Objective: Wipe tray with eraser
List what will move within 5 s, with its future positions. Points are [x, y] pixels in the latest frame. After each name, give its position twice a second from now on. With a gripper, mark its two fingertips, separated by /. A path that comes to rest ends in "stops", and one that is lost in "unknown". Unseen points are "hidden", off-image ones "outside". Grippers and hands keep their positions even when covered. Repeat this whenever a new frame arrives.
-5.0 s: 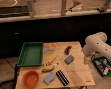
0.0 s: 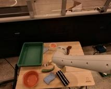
robot's right gripper: [65, 73]/[56, 62] [63, 72]/[55, 62] [61, 72]/[53, 62] [59, 72]/[52, 62] [59, 72]/[52, 62] [65, 70]/[58, 60] [71, 67]/[63, 58] [74, 64]/[65, 56] [75, 64]/[67, 57] [75, 65]/[67, 57] [73, 65]/[65, 57]

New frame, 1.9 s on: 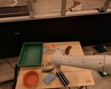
robot's right gripper: [59, 73]/[51, 62] [63, 70]/[56, 60] [70, 68]/[62, 59] [73, 65]/[65, 57] [75, 64]/[67, 56] [75, 65]/[67, 57] [73, 65]/[66, 57] [72, 66]/[65, 58] [72, 66]/[64, 58] [70, 67]/[61, 59] [69, 68]/[59, 61]

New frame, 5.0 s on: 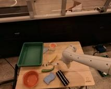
blue-gray sponge: hidden hidden [69, 60] [70, 59] [70, 60] [70, 60] [70, 61] [68, 61] [67, 62] [65, 63] [64, 64]
robot's right gripper: [69, 68]/[59, 61] [69, 68]/[60, 61] [73, 66]/[65, 59] [74, 64]/[66, 57] [72, 62]/[68, 59] [70, 61]/[70, 60] [70, 61]/[69, 60] [69, 60]/[68, 60] [67, 60]/[66, 60] [65, 61]/[64, 60] [63, 62]/[60, 60]

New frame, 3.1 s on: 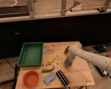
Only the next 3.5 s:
blue-gray sponge: [70, 61] [68, 62] [67, 62] [65, 63] [63, 64] [62, 65] [60, 66] [59, 66]
robot's right gripper: [69, 61]/[69, 60] [68, 60]/[68, 60] [66, 60]/[65, 60] [65, 61]/[63, 60] [64, 63]/[60, 59] [63, 66]/[56, 59] [61, 67]/[54, 60] [61, 68]/[53, 62]

